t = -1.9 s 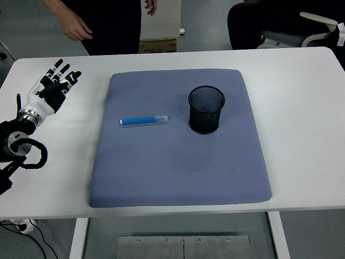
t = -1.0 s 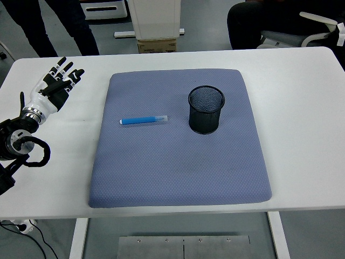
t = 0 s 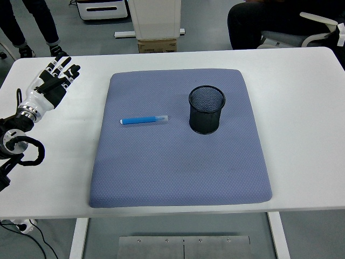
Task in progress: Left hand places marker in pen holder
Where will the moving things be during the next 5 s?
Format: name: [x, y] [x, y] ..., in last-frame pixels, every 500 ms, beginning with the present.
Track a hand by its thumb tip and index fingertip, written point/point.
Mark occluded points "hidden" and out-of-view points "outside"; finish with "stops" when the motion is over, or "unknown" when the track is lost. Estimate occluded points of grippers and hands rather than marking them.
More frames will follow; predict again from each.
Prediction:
black and white robot hand: [79, 67]/[61, 54] [98, 34]/[81, 21] [116, 53]/[107, 30] [124, 119]/[131, 81] [123, 125]/[139, 86] [129, 132]/[153, 95] [131, 135]/[159, 101] [136, 132]/[159, 109] [140, 132]/[157, 118] [142, 130]/[155, 122] [144, 129]/[155, 124]

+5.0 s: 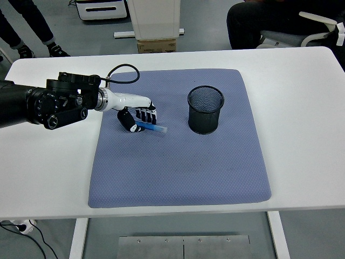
blue marker with translucent cap: [144, 125] [147, 125] [149, 121] [154, 113] [156, 94] [173, 70] [211, 68] [227, 74] [232, 83] [216, 98] [203, 107]
black and white robot hand: [144, 129]/[155, 124] [144, 128]/[154, 126] [147, 124]/[156, 123] [152, 116]/[161, 114] [154, 98]/[163, 95] [171, 74]/[181, 69] [210, 73]/[220, 66] [225, 80]/[235, 71] [229, 90]/[238, 79] [232, 96]/[235, 61] [214, 72]/[209, 24]

